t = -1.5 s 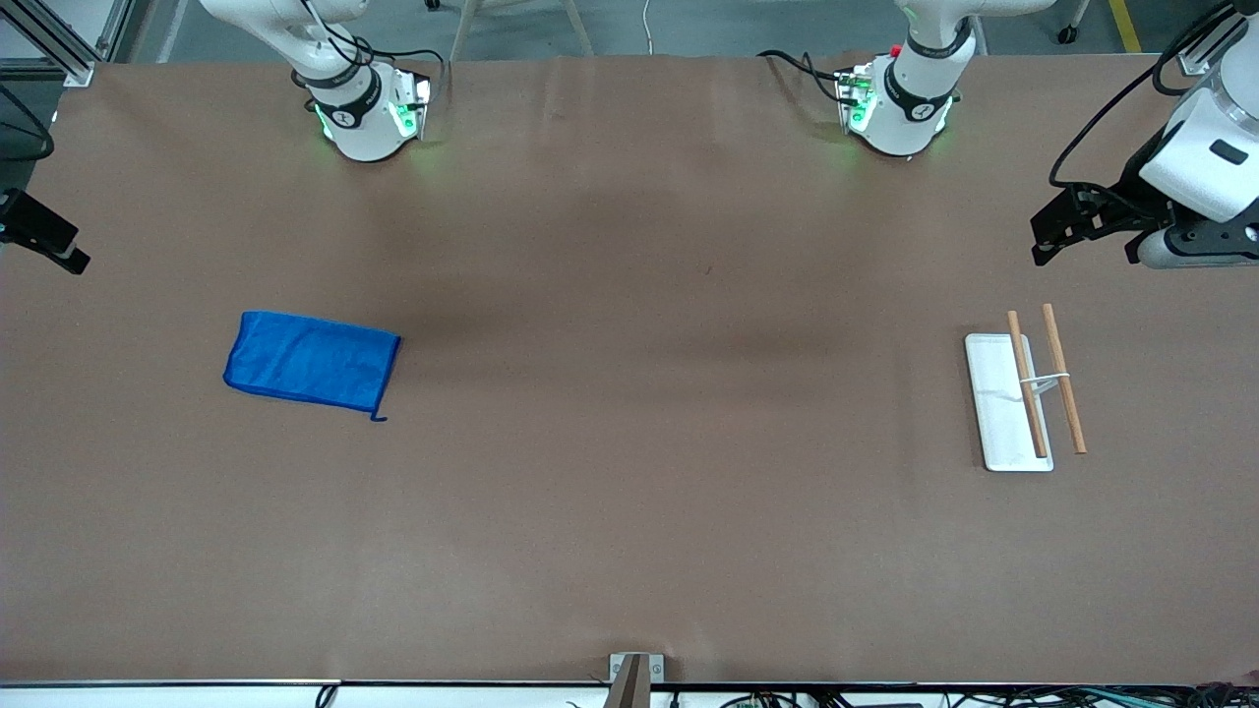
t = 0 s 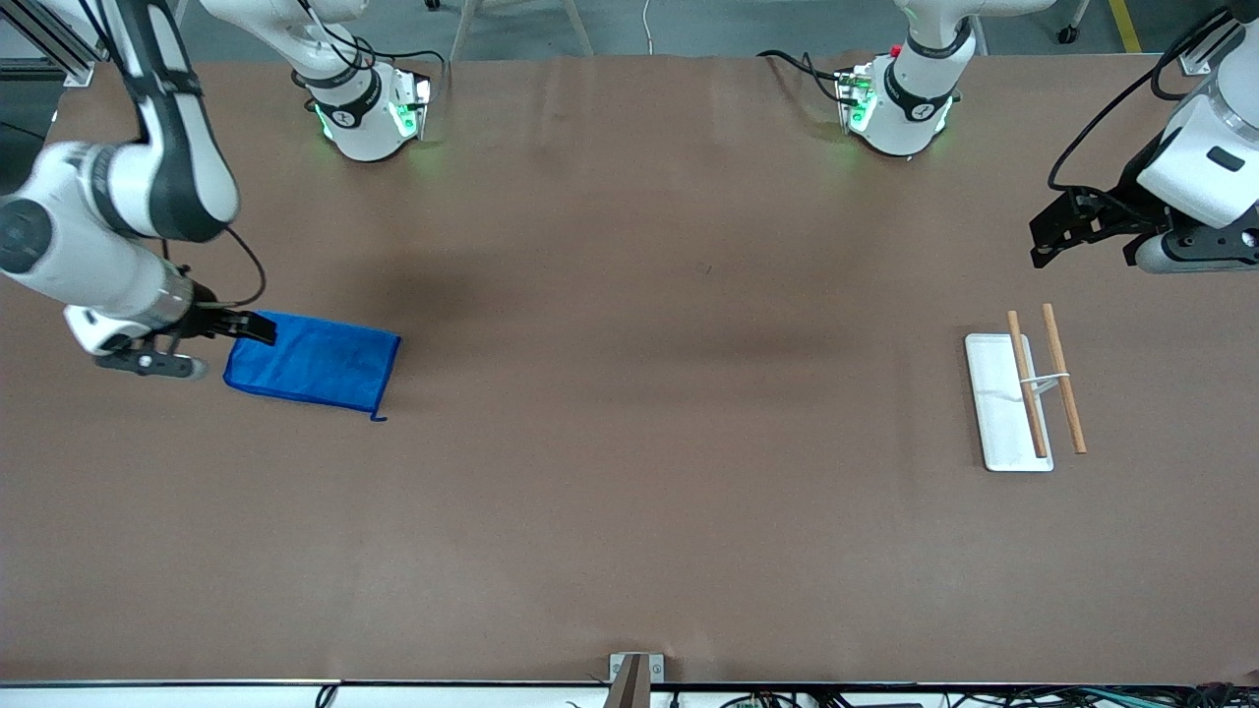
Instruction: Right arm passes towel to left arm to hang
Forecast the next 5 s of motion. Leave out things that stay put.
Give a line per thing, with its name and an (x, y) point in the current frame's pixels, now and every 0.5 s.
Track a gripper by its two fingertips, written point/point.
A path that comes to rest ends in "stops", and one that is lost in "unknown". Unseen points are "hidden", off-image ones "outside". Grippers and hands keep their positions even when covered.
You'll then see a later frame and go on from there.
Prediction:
blue towel: (313, 362) (313, 362) (313, 362) (317, 364) (319, 367) (352, 384) (456, 366) (608, 305) (703, 245) (750, 230) (766, 218)
robot's left gripper: (1038, 261)/(1123, 259) (1034, 261)/(1119, 259) (1028, 274)/(1110, 273) (1027, 277)/(1110, 275) (1027, 278)/(1109, 276) (1026, 279)/(1108, 277) (1017, 279)/(1099, 278) (986, 284)/(1062, 287) (885, 259)/(946, 275) (823, 234)/(865, 256) (786, 210)/(811, 238)
robot's right gripper: (215, 333)/(270, 340) (245, 351)/(295, 355) (265, 357)/(312, 360) (281, 360)/(306, 362) (291, 357)/(295, 358) (302, 379)/(306, 379) (443, 369)/(447, 369) (603, 295)/(607, 295) (693, 238)/(696, 237) (747, 221)/(749, 219) (770, 208)/(770, 207)

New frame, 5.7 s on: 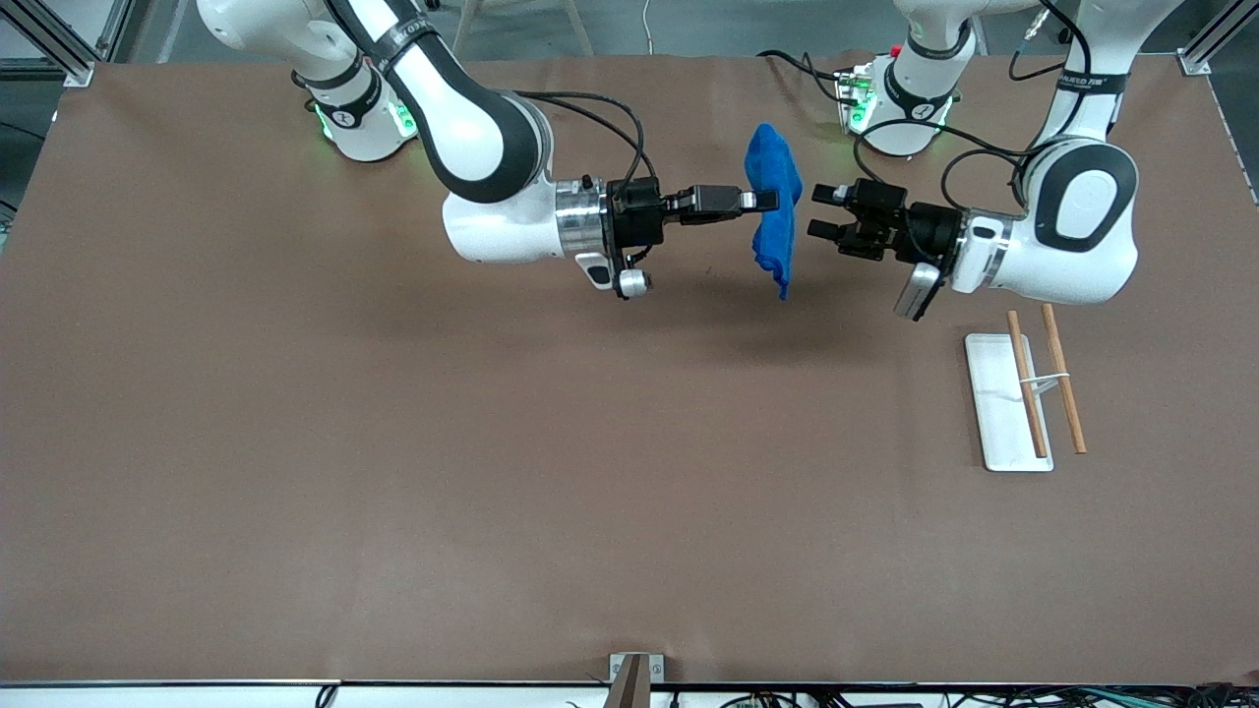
blue towel: (773, 205) (779, 203) (782, 197) (782, 193) (780, 196) (789, 215) (818, 253) (848, 292) (892, 323) (958, 344) (1024, 364)
robot's left gripper: (812, 193)/(808, 224) (810, 193)/(798, 223) (807, 199)/(786, 229) (797, 209)/(779, 233) (783, 229)/(782, 230) (789, 242)/(788, 243) (796, 251)/(796, 252) (830, 272)/(831, 273) (900, 301)/(902, 303) (977, 328)/(979, 329) (1057, 350)/(1060, 351)
robot's right gripper: (780, 198)/(781, 197) (786, 201)/(787, 200) (794, 193)/(795, 193) (797, 183)/(798, 182) (798, 182)/(799, 182) (770, 204)/(777, 203) (606, 323)/(650, 316) (347, 413)/(408, 417) (105, 332)/(171, 351) outside/(68, 263) outside/(81, 266)

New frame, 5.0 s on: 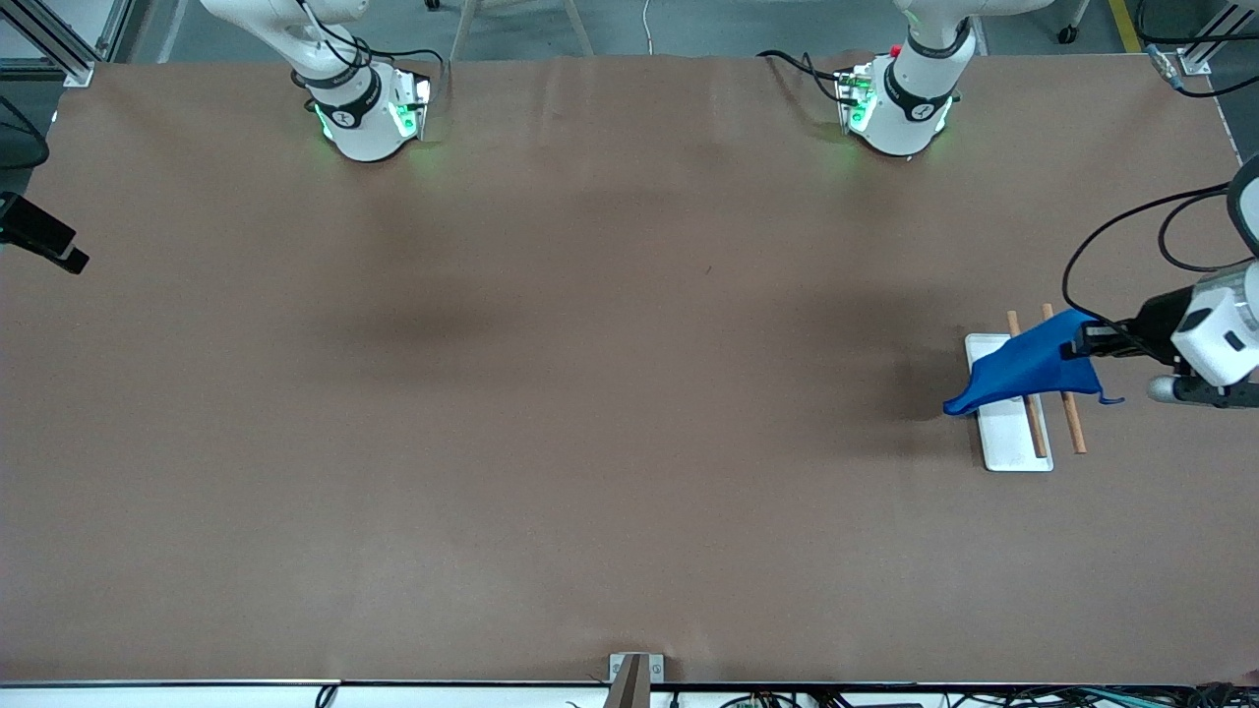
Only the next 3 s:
blue towel: (1029, 366) (1060, 370) (1048, 372) (1029, 376) stops
robot's left gripper: (1063, 353)/(1065, 353) (1139, 355)/(1141, 354) (1132, 372)/(1148, 367) (1115, 386)/(1170, 381) (1076, 362)/(1148, 366) (1080, 272)/(1166, 273) (1098, 227)/(1186, 223)
robot's right gripper: outside/(81, 266) (1, 249)/(82, 267) (6, 250)/(88, 267) (22, 253)/(105, 267) stops

